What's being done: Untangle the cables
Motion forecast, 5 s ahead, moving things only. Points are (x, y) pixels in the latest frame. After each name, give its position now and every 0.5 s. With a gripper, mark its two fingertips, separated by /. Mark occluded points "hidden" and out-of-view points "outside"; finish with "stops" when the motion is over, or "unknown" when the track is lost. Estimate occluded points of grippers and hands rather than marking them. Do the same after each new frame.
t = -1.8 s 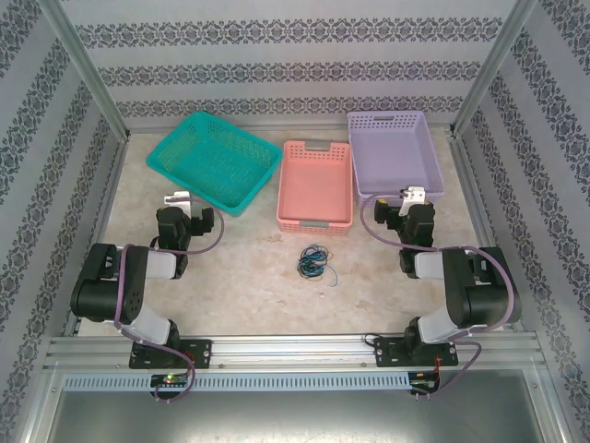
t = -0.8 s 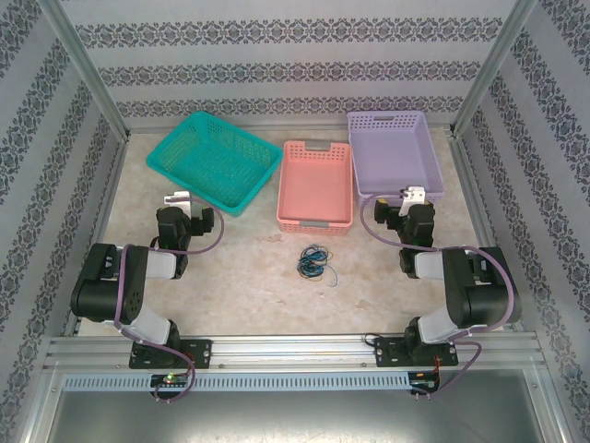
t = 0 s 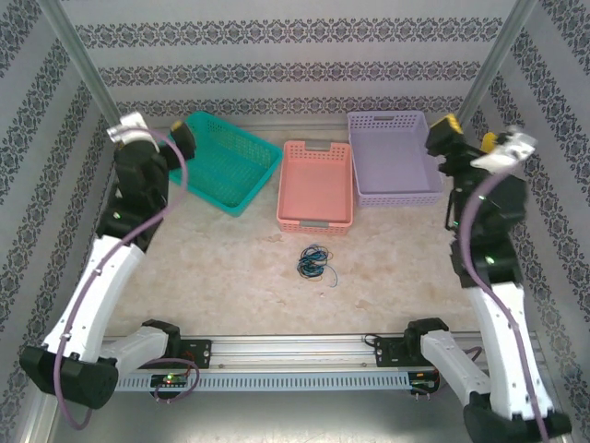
blue cable: (318, 265) (318, 265) (306, 260) (301, 266) (303, 275) (306, 279) (307, 277) (298, 270) (299, 264) (300, 259) (279, 261)
black cable: (313, 263) (313, 263) (304, 261) (301, 266) (303, 274) (305, 277) (303, 274) (287, 267) (275, 260) (265, 256) (257, 256)
tangled multicolored cable bundle: (313, 262) (313, 262) (305, 260) (302, 267) (303, 275) (305, 278) (304, 275) (287, 266) (275, 260) (261, 257) (255, 256)
robot's left gripper: (140, 142)/(178, 128) (251, 255)/(264, 254) (267, 266)/(277, 263) (278, 259)/(296, 254) (283, 266)/(300, 261) (285, 270)/(304, 267) (294, 279)/(296, 279) (263, 266)/(263, 266) (233, 259)/(233, 259) (208, 259)/(208, 259) (220, 262)/(220, 261)
robot's right gripper: (447, 118)/(483, 136) (326, 258)/(343, 263) (308, 259)/(320, 266) (306, 261)/(308, 261) (310, 268)/(310, 268) (313, 269)/(313, 269) (312, 271)/(313, 271) (339, 266)/(340, 266) (376, 257)/(376, 257) (394, 255)/(395, 255) (381, 257)/(395, 266)

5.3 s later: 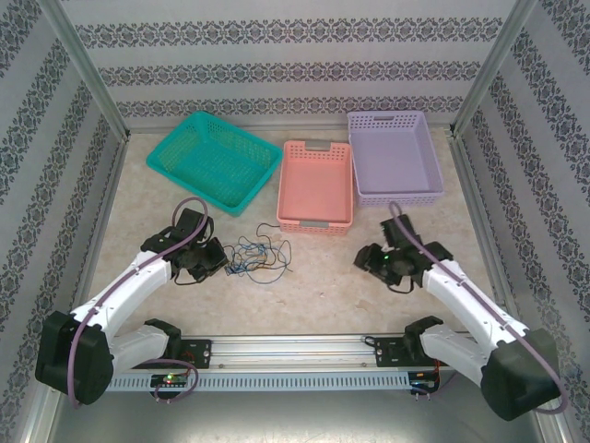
blue cable: (264, 263) (264, 263) (261, 266) (257, 269) (258, 268) (270, 262) (314, 249) (352, 240) (400, 214) (444, 193) (399, 197)
tangled multicolored cable bundle: (254, 256) (254, 256) (250, 259) (247, 262) (245, 264) (244, 263) (239, 262) (237, 259) (235, 254) (232, 252) (232, 250)
robot's left gripper: (224, 263)/(224, 263) (225, 264)/(225, 264) (222, 267)/(222, 267) (218, 272)/(218, 272) (217, 273)/(218, 273) (212, 271)/(212, 271) (206, 265)/(206, 265) (204, 261)/(204, 261) (204, 259)/(205, 259) (206, 258)/(206, 258) (205, 240)/(226, 228)
robot's right gripper: (359, 263)/(373, 271) (304, 266)/(313, 268) (285, 258)/(297, 255) (276, 258)/(285, 255) (274, 258)/(277, 256) (304, 243)/(304, 243) (366, 230)/(367, 230) (406, 224)/(406, 224) (442, 206)/(442, 207) (470, 194)/(470, 195) (428, 185)/(428, 185)

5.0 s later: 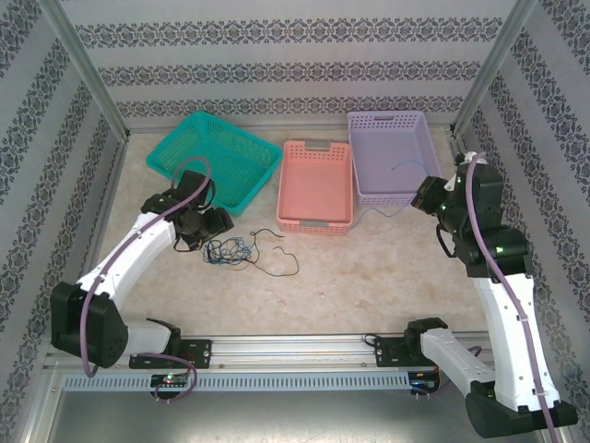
blue cable: (399, 197) (361, 187) (353, 175) (345, 176) (337, 176) (342, 174) (381, 131) (391, 126) (400, 122) (403, 127) (386, 157)
robot's left gripper: (205, 239)/(226, 228) (233, 193)/(247, 183) (272, 195)/(288, 181) (286, 208)/(297, 189) (294, 194)/(294, 194) (303, 220)/(303, 219) (297, 202)/(311, 181) (250, 203)/(271, 187) (242, 209)/(263, 194) (237, 215)/(258, 200) (230, 220)/(252, 204)
robot's right gripper: (427, 184)/(427, 184) (394, 173)/(394, 173) (386, 161)/(387, 161) (370, 158)/(370, 158) (365, 158)/(365, 159) (371, 138)/(371, 138) (407, 122)/(407, 122) (423, 140)/(423, 140) (430, 138)/(430, 138) (421, 126)/(422, 126) (406, 151)/(407, 167)

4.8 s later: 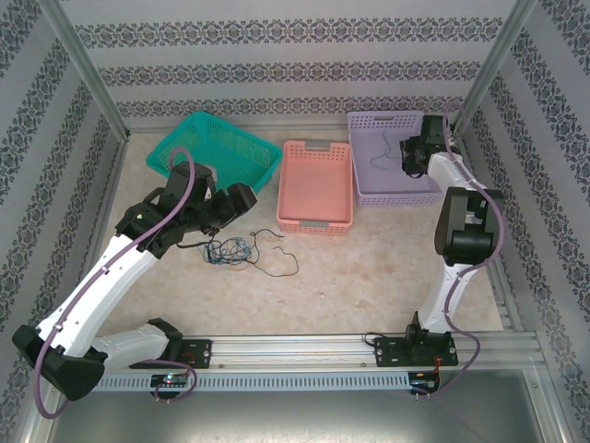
black cable: (259, 259) (259, 259) (259, 259) (255, 258) (252, 256) (249, 246) (245, 255) (242, 253) (240, 253) (237, 253) (235, 246)
tangled multicolored cable bundle: (232, 250) (232, 250) (232, 250) (231, 253) (230, 255) (235, 251) (232, 252) (230, 243) (230, 241) (229, 242) (232, 233)
robot's left gripper: (231, 215)/(253, 200) (218, 249)/(236, 228) (221, 268)/(239, 248) (210, 269)/(226, 252) (216, 269)/(222, 263) (220, 261)/(220, 261) (208, 259)/(208, 259) (208, 249)/(208, 249) (209, 240)/(209, 240) (207, 243)/(207, 242) (213, 221)/(213, 221)
robot's right gripper: (405, 148)/(405, 159) (405, 129)/(410, 146) (295, 263)/(313, 264) (289, 267)/(303, 267) (300, 263)/(300, 263) (358, 218)/(358, 218) (424, 171)/(424, 171) (309, 238)/(321, 240) (282, 243)/(298, 255) (270, 237)/(283, 252) (287, 220)/(300, 240)

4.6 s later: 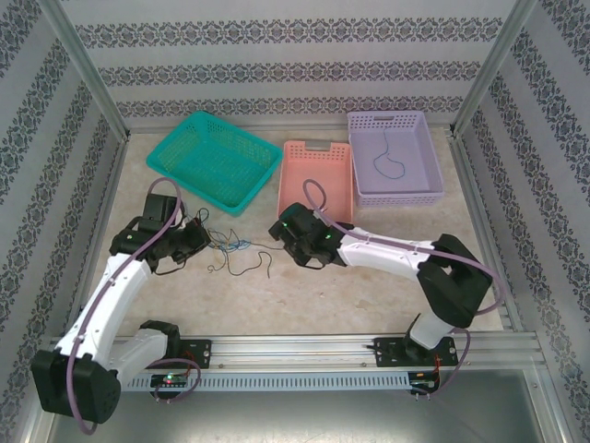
black cable: (236, 253) (235, 245) (234, 237) (248, 237) (272, 243) (286, 250) (295, 258) (304, 265) (324, 261) (373, 228) (369, 211)
tangled multicolored cable bundle: (229, 242) (232, 231) (236, 221) (239, 224) (241, 236) (244, 249) (248, 264) (253, 275) (253, 275) (224, 275) (222, 273)
robot's left gripper: (207, 240)/(208, 240) (214, 220)/(215, 220) (215, 210)/(215, 210) (214, 210)/(214, 210) (217, 235)/(217, 235) (190, 266)/(202, 257) (224, 255)/(247, 250) (250, 254)/(278, 262) (251, 256)/(256, 257) (202, 263)/(207, 263) (210, 252)/(233, 246)
robot's right gripper: (276, 233)/(290, 249) (282, 220)/(293, 239) (277, 232)/(287, 255) (265, 256)/(265, 256) (345, 236)/(346, 236) (347, 248)/(348, 248) (360, 251)/(361, 251) (374, 252)/(375, 252) (401, 248)/(401, 249) (445, 208)/(446, 209) (451, 188)/(452, 188)

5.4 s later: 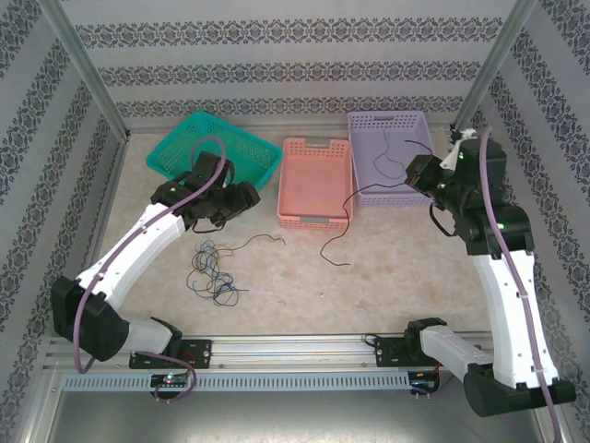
black cable: (367, 197) (347, 209) (328, 221) (308, 233) (298, 225) (306, 192) (290, 199) (297, 198) (247, 150) (221, 144) (226, 180)
robot's left gripper: (234, 213)/(254, 200) (291, 162)/(309, 158) (300, 158)/(313, 135) (303, 150)/(304, 149) (282, 138)/(294, 131) (258, 167)/(278, 165) (283, 172)/(303, 179) (285, 161)/(285, 161) (225, 113)/(225, 113) (203, 117)/(203, 117) (198, 154)/(218, 142)
robot's right gripper: (413, 164)/(413, 164) (357, 156)/(357, 156) (316, 161)/(317, 161) (306, 173)/(306, 172) (295, 173)/(296, 173) (313, 143)/(314, 143) (306, 141)/(306, 141) (299, 134)/(316, 141) (347, 141)/(366, 149) (352, 162)/(371, 170) (346, 167)/(365, 176)

